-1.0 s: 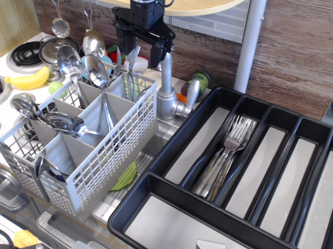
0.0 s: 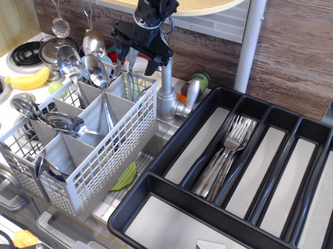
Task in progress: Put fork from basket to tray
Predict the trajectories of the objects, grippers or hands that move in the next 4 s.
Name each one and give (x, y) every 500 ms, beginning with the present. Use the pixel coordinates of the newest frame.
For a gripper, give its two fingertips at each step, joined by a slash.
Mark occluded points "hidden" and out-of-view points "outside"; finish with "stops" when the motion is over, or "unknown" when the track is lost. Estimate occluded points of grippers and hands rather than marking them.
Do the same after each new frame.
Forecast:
silver fork: (132, 85) (134, 86) (138, 89) (138, 78) (113, 47) (160, 56) (207, 65) (209, 114) (213, 143)
black robot gripper: (121, 60)/(148, 75) (123, 65)/(144, 76) (132, 73)/(140, 78) (134, 61)/(141, 64) (117, 12)/(123, 16) (160, 19)/(167, 22) (203, 25)/(211, 27) (213, 78)/(219, 82) (217, 106)/(224, 109)

